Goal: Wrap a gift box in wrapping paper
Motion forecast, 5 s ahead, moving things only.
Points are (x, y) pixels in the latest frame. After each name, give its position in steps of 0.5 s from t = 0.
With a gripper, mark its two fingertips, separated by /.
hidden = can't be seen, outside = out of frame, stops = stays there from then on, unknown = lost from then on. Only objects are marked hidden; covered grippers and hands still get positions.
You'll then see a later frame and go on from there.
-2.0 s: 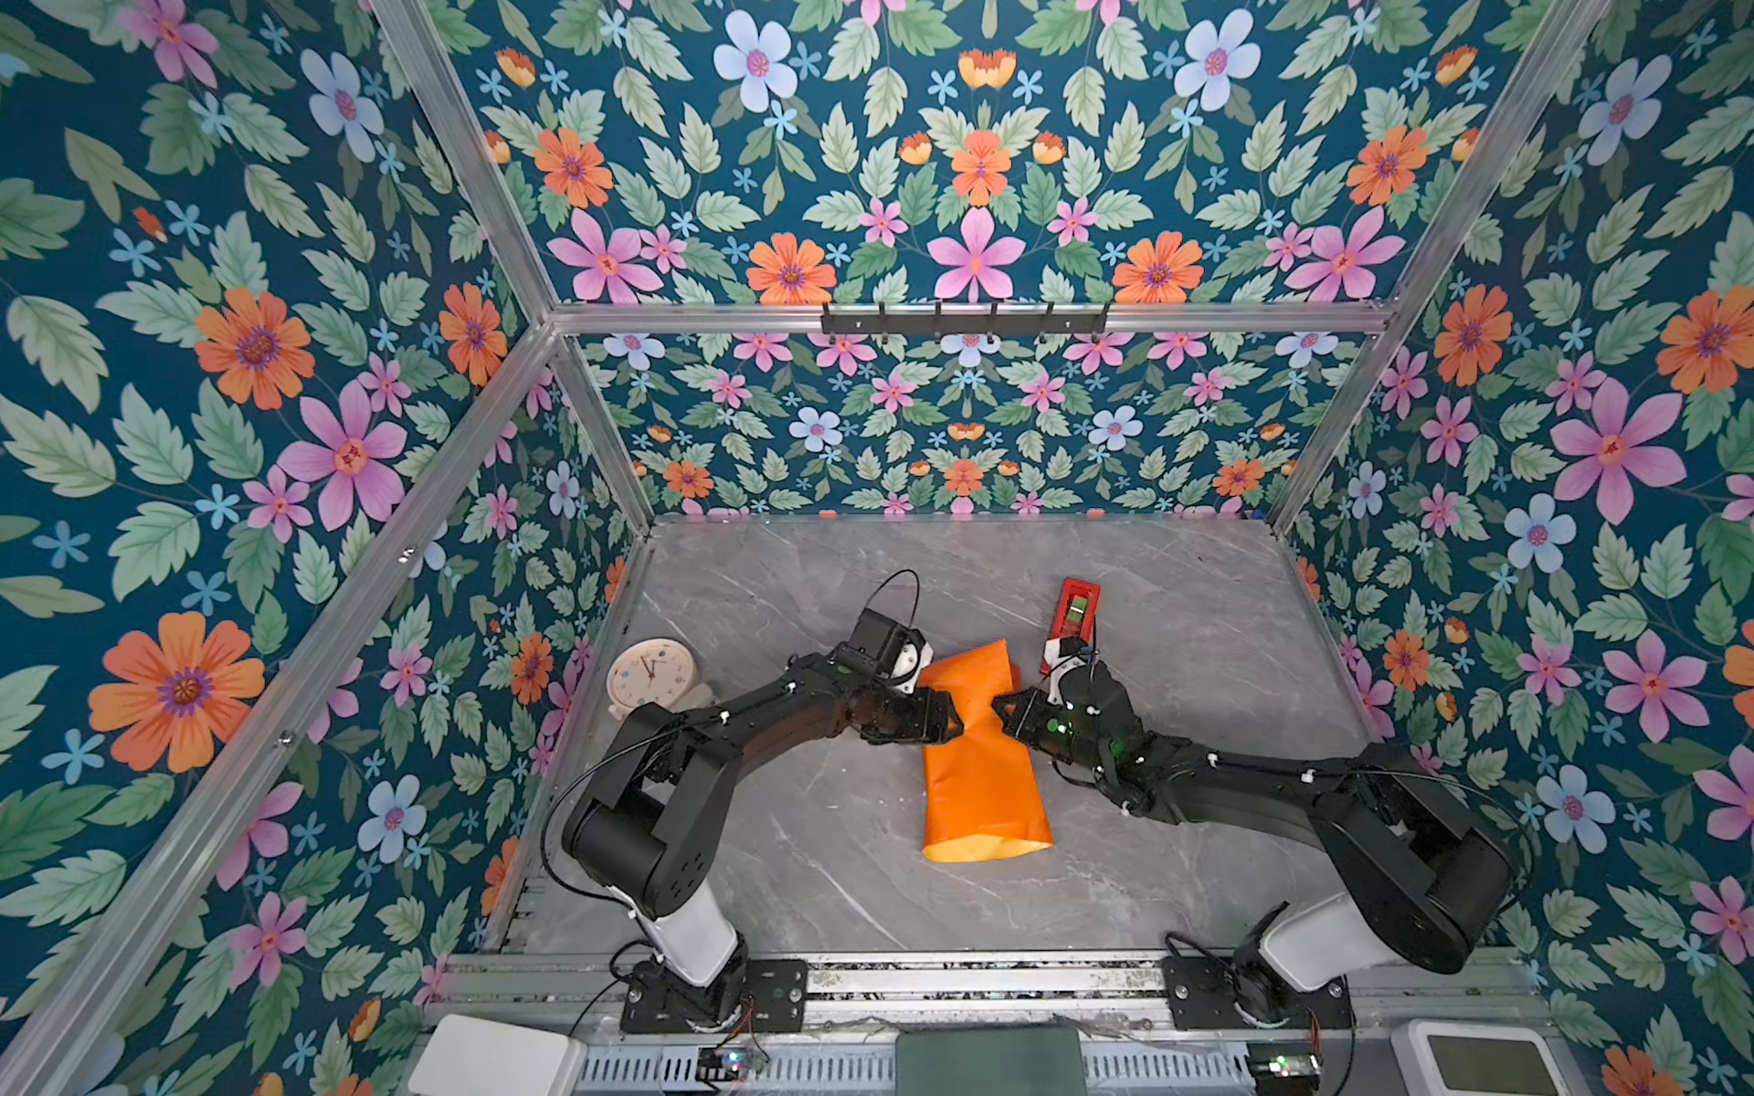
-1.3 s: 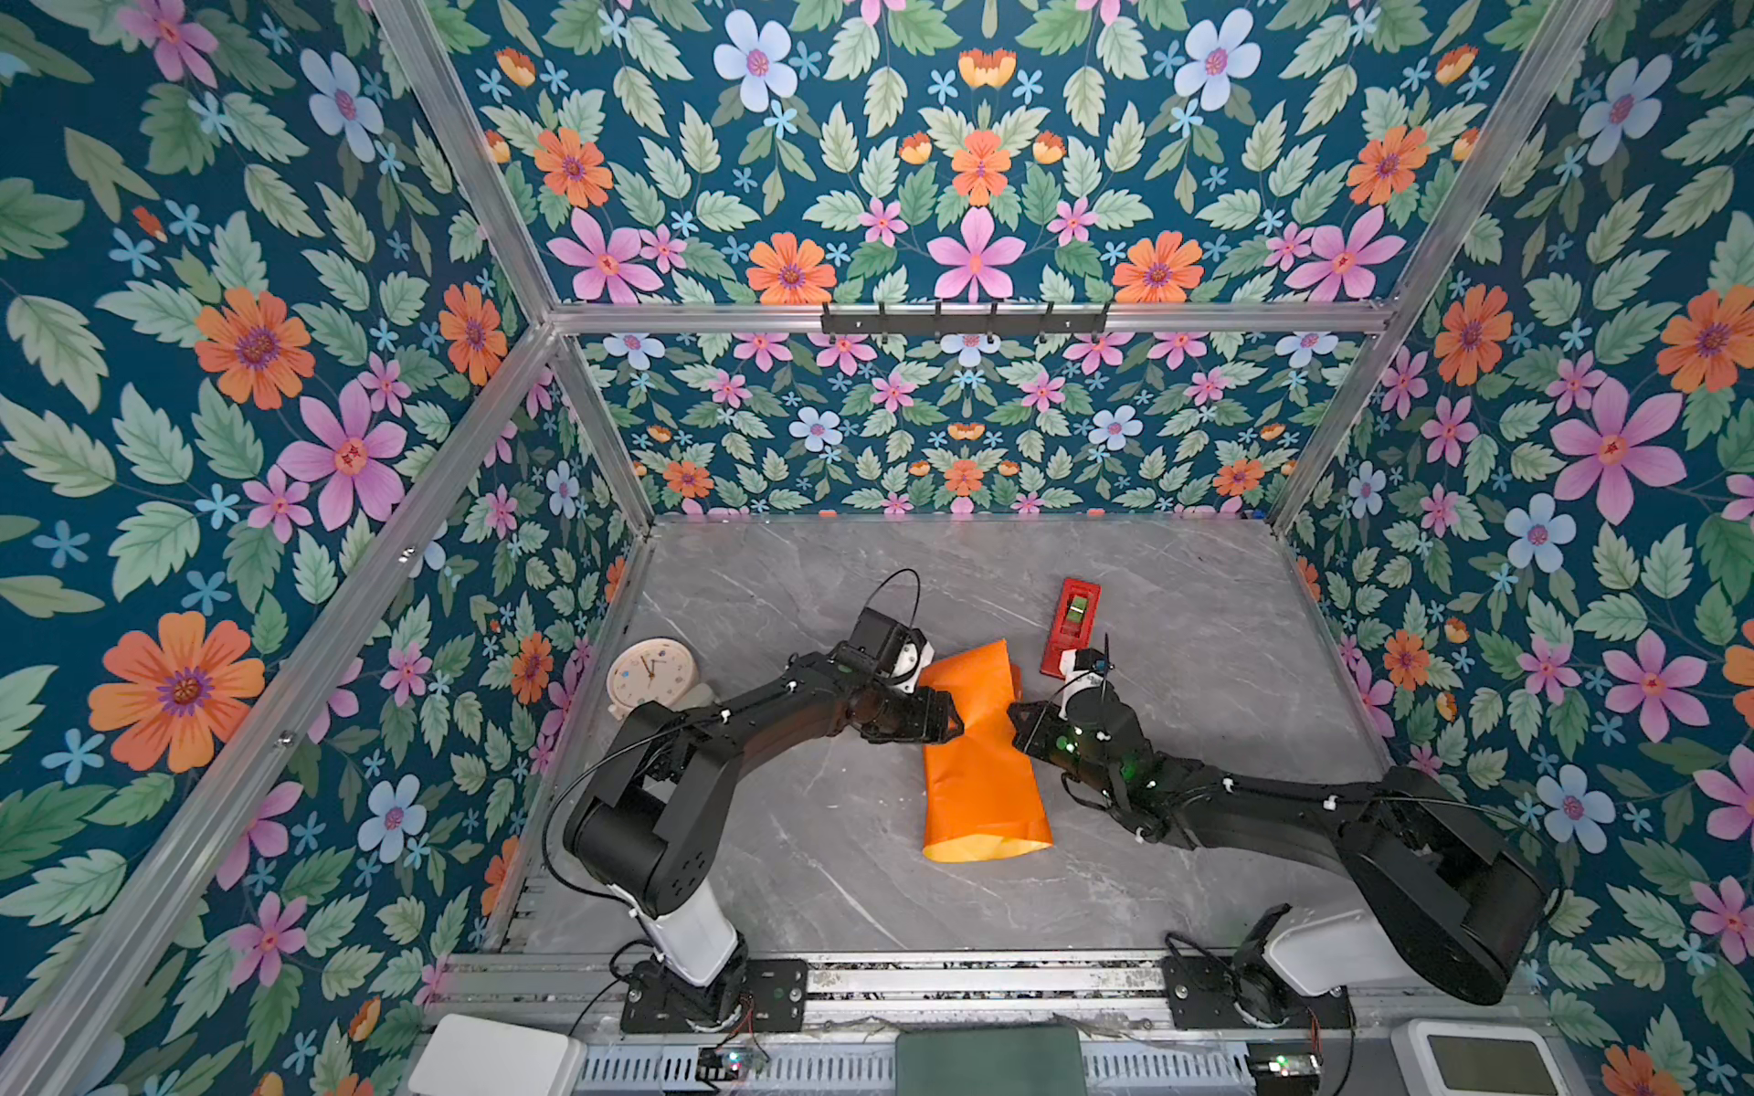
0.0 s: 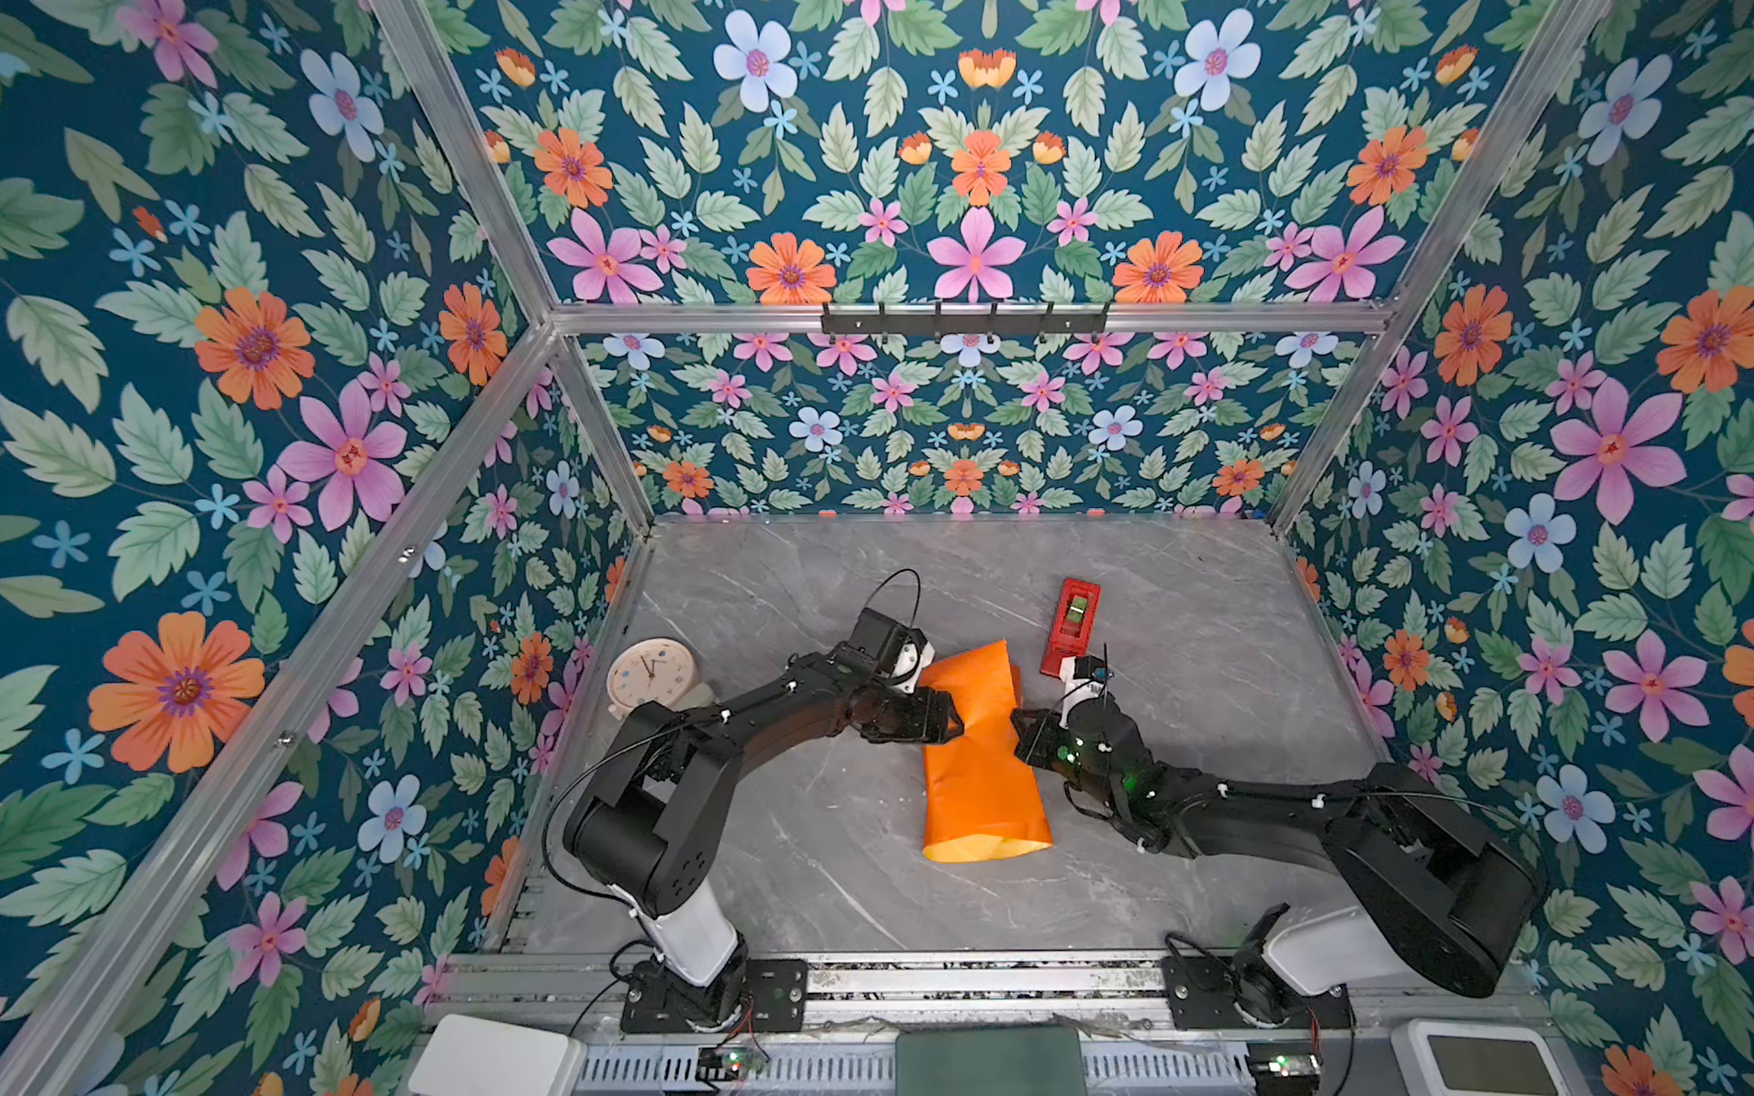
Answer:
robot's right gripper: (1014, 715)/(1015, 715) (1016, 717)/(1016, 717) (1018, 717)/(1019, 717) (1020, 717)/(1021, 718) (1019, 719)/(1026, 720) (1013, 725)/(1040, 731) (1033, 713)/(1076, 720) (1017, 725)/(1051, 726) (994, 722)/(1028, 723) stops

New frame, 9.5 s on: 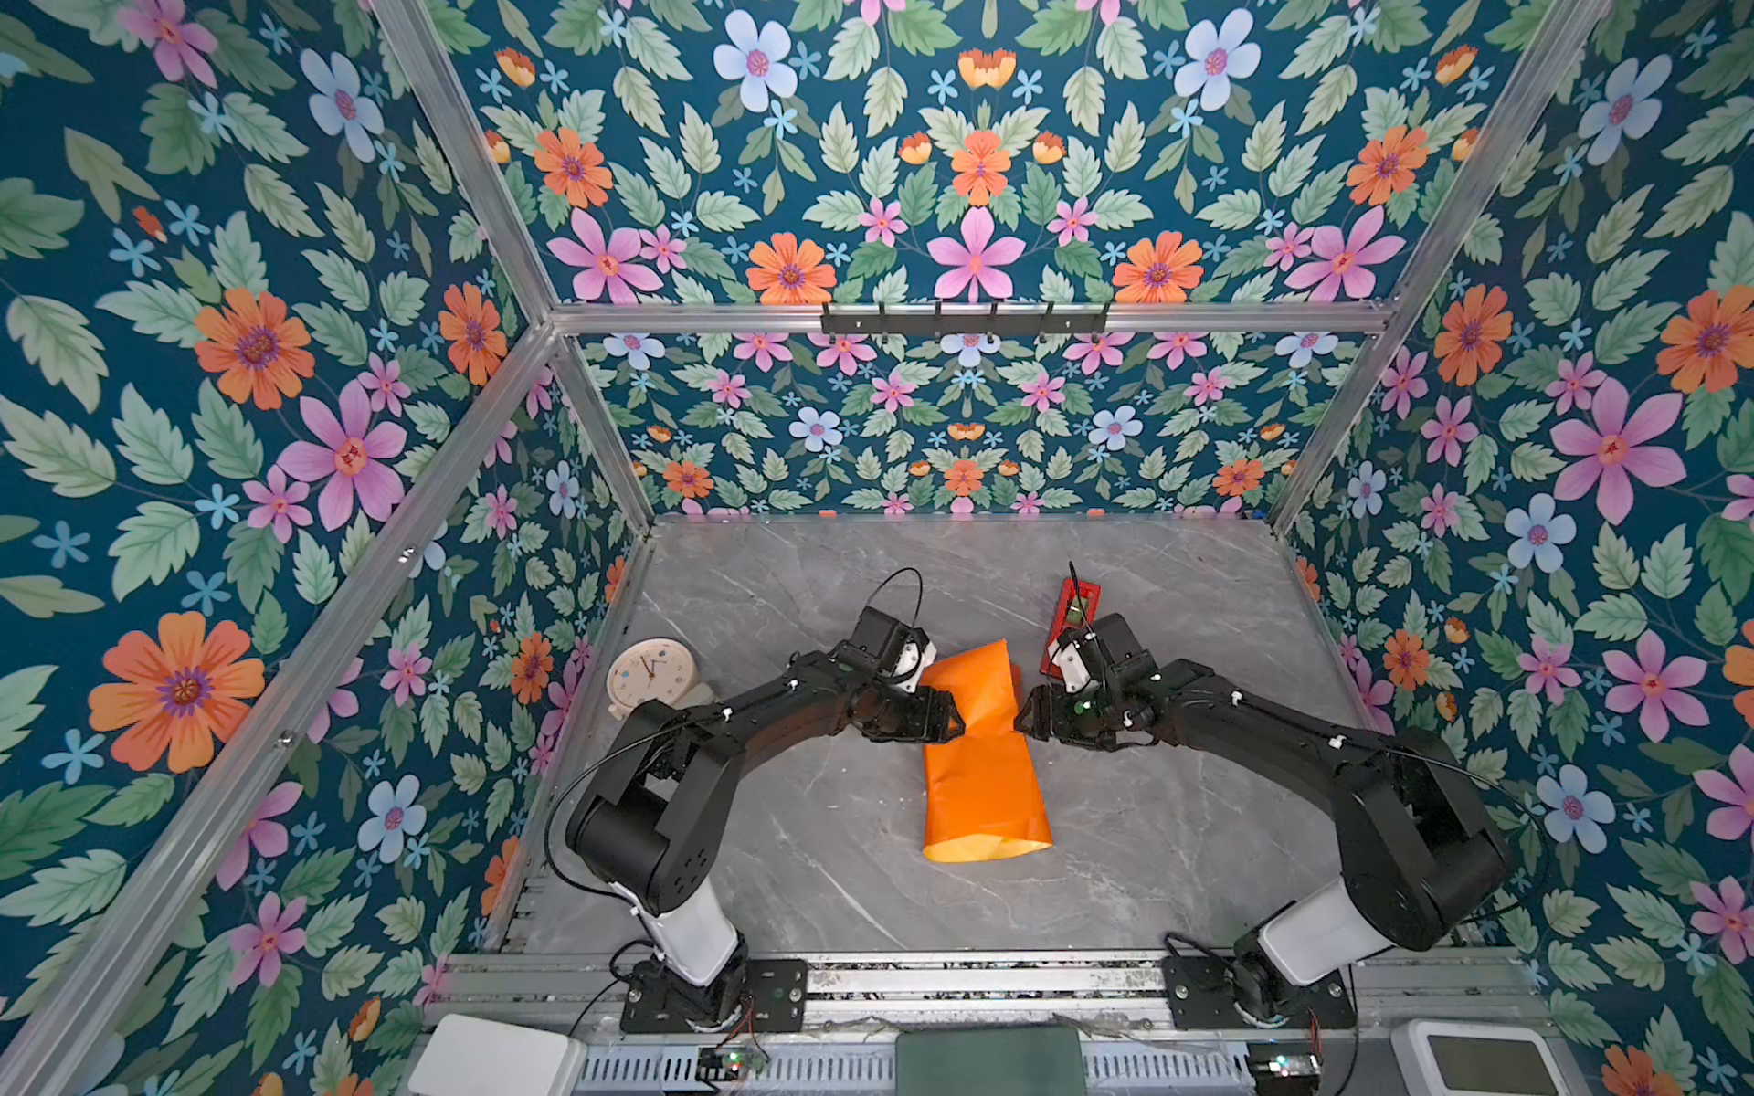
robot's right gripper: (1017, 726)/(1052, 732) (1011, 723)/(1052, 731) (1020, 722)/(1054, 731) (1019, 723)/(1049, 732) (1022, 724)/(1051, 734) (1025, 732)/(1049, 740) (1024, 735)/(1049, 743) (1019, 717)/(1047, 726) (1024, 723)/(1052, 730) (1004, 732)/(1044, 740) (983, 717)/(1013, 728)

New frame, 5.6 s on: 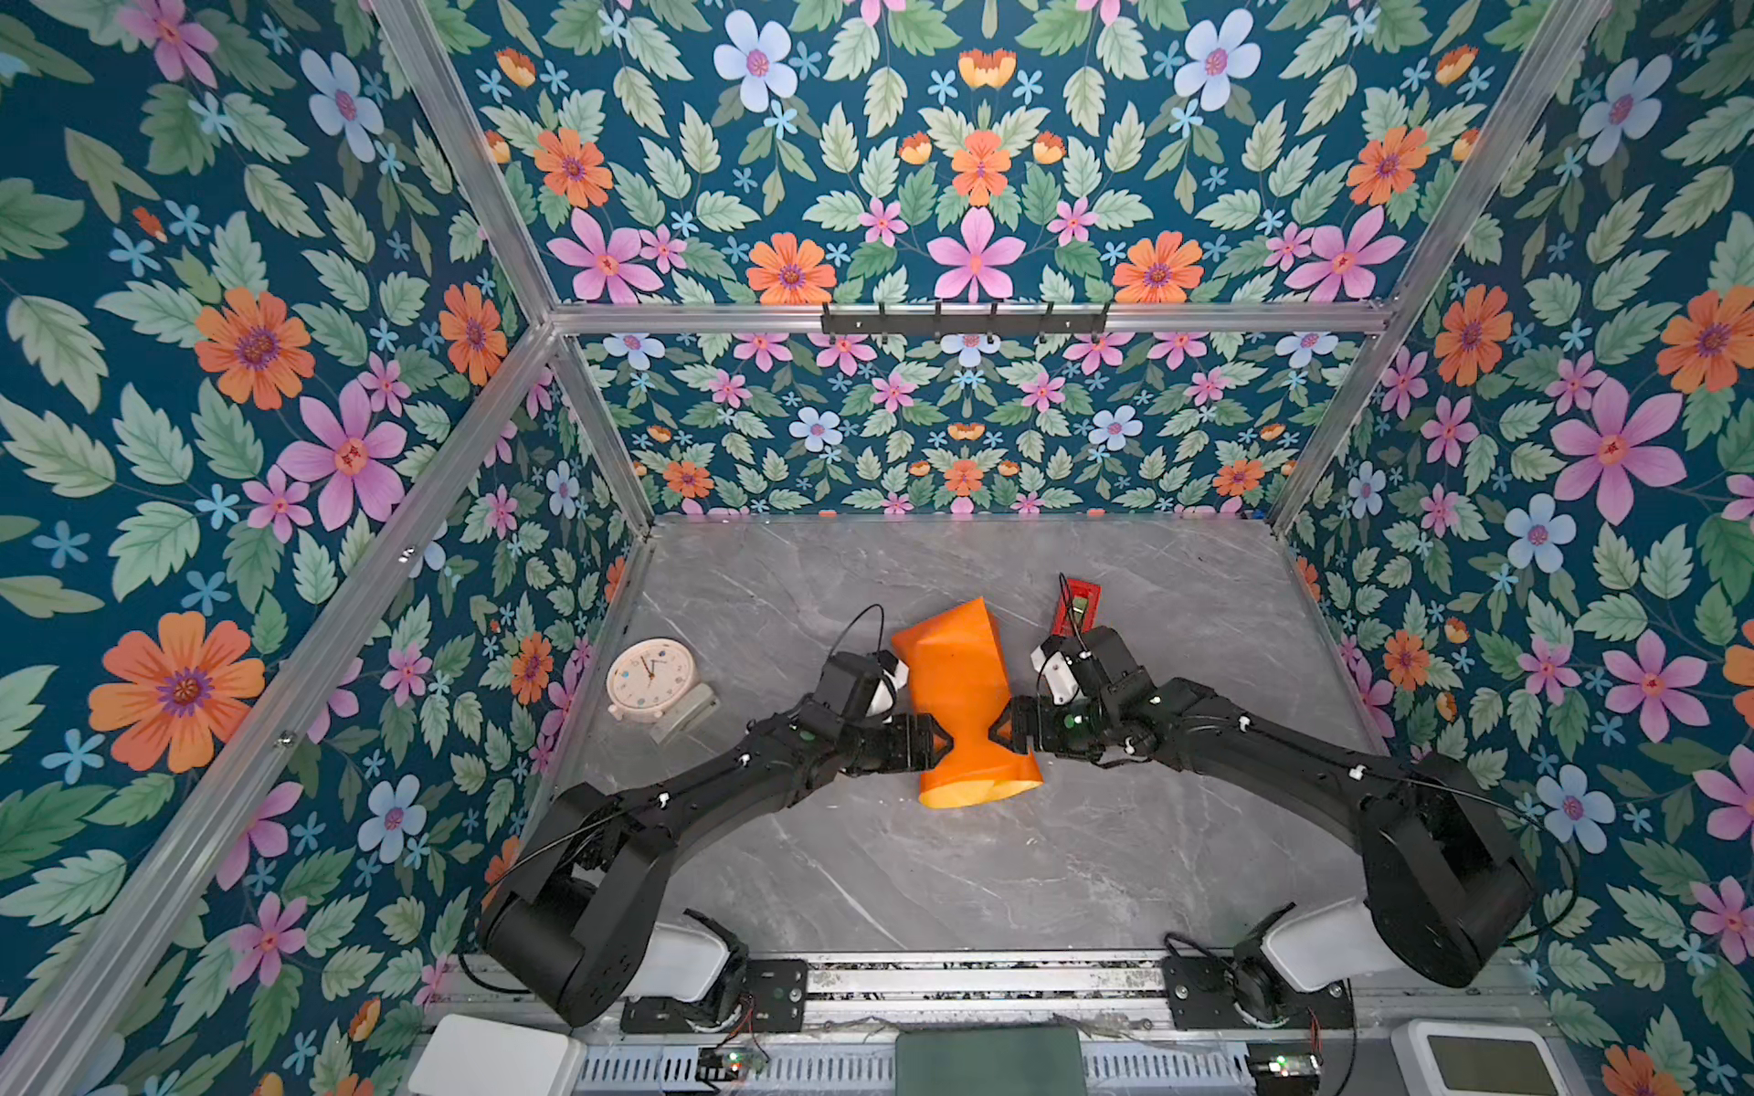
robot's right gripper: (991, 731)/(1039, 738) (993, 742)/(1029, 744) (1001, 751)/(1032, 751) (1007, 750)/(1029, 749) (1009, 747)/(1023, 747) (1015, 757)/(1023, 758) (1006, 753)/(1027, 753) (1013, 752)/(1021, 753) (1012, 758)/(1024, 758) (1021, 756)/(1022, 756) (1026, 767)/(1040, 768)

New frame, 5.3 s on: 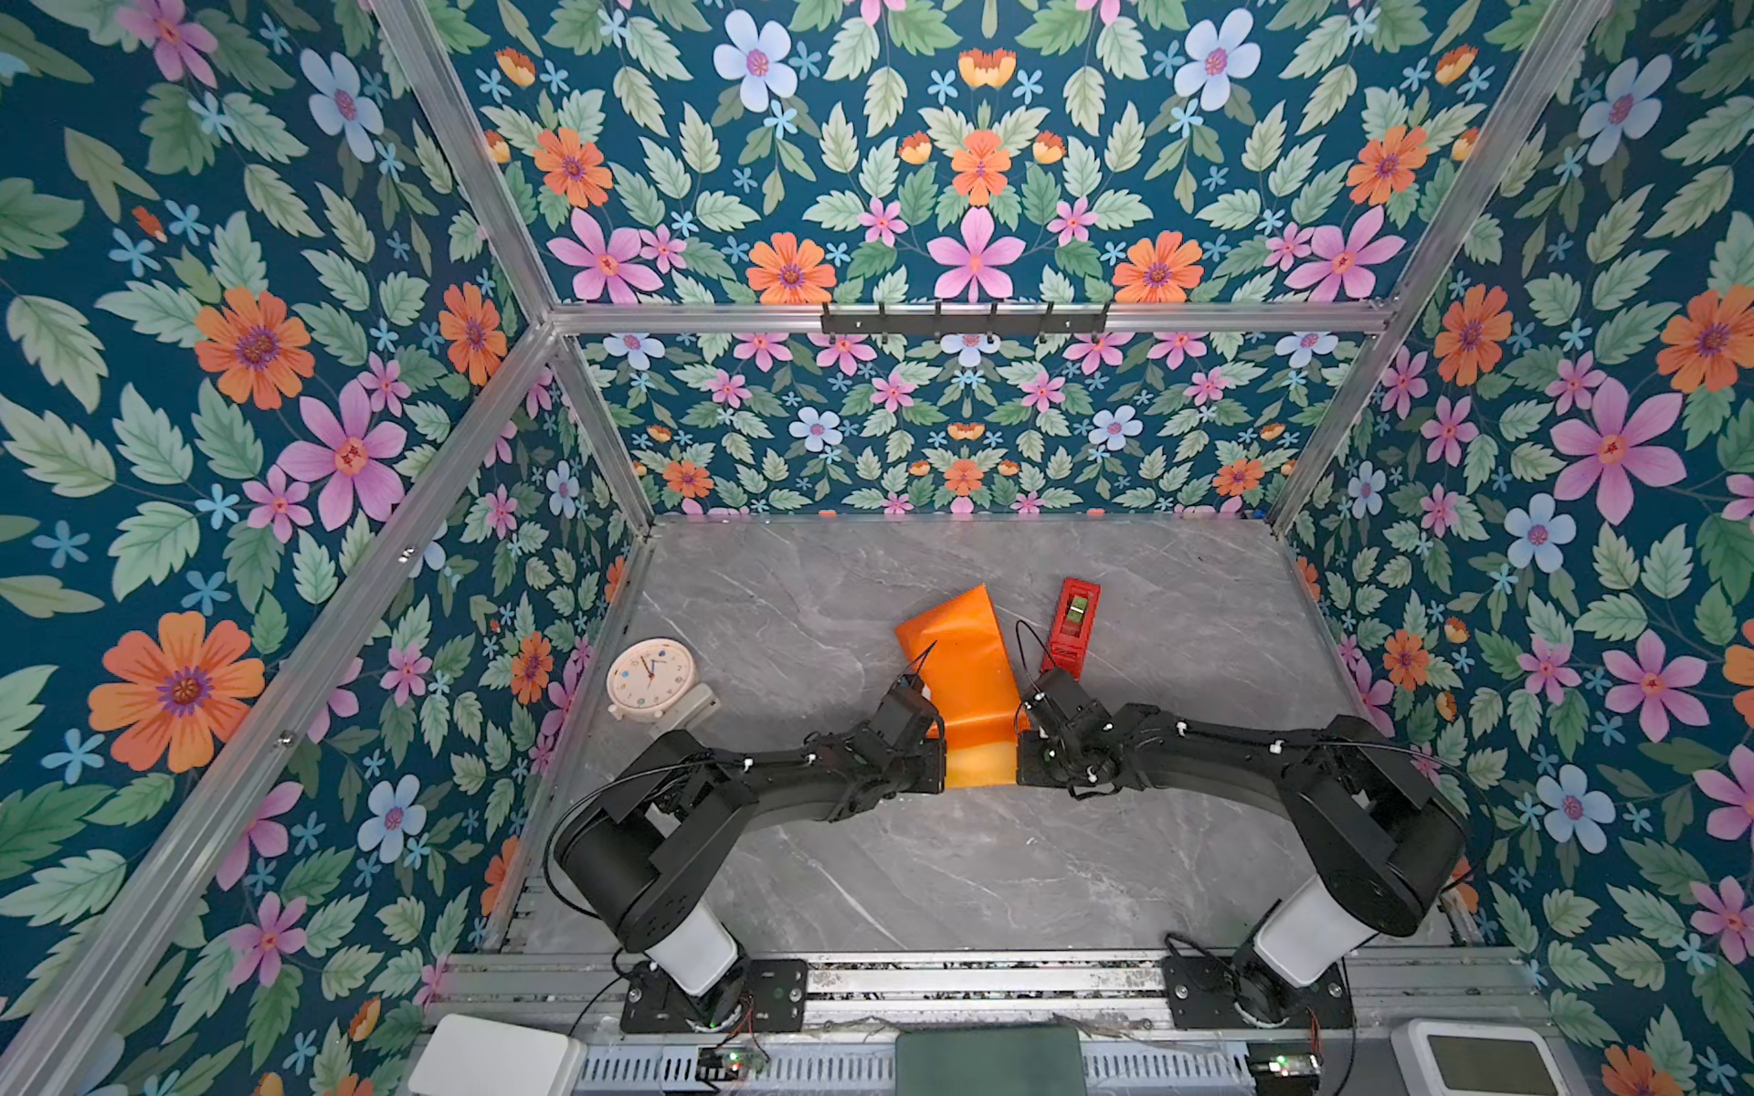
robot's left gripper: (933, 762)/(934, 762) (909, 766)/(938, 767) (917, 706)/(963, 721) (961, 690)/(990, 734) (961, 694)/(979, 736) stops
robot's right gripper: (1028, 766)/(1029, 766) (1020, 766)/(1042, 767) (1041, 743)/(1076, 744) (1057, 742)/(1091, 746) (1045, 741)/(1077, 746) (1033, 726)/(1059, 731) (1033, 730)/(1048, 734) (1020, 738)/(1033, 742) (1010, 738)/(1020, 741) stops

